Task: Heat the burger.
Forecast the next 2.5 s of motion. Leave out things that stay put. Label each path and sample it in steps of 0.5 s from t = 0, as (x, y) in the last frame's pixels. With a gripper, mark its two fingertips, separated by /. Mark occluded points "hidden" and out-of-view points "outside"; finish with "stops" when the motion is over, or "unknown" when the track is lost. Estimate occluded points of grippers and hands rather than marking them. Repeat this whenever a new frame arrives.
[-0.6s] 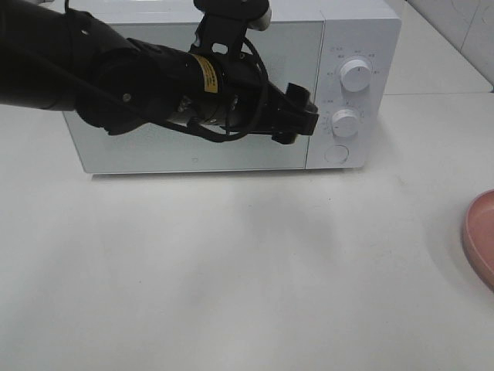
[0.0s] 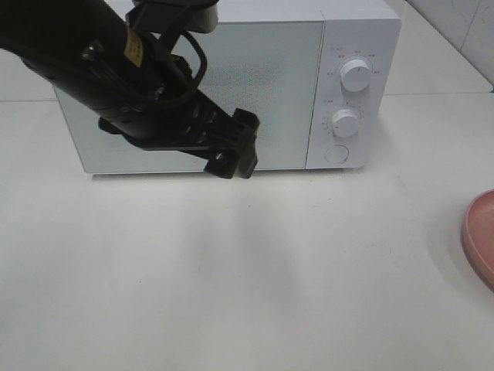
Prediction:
black robot gripper: (249, 172)/(225, 172) (84, 151)/(71, 149) outside outside outside outside

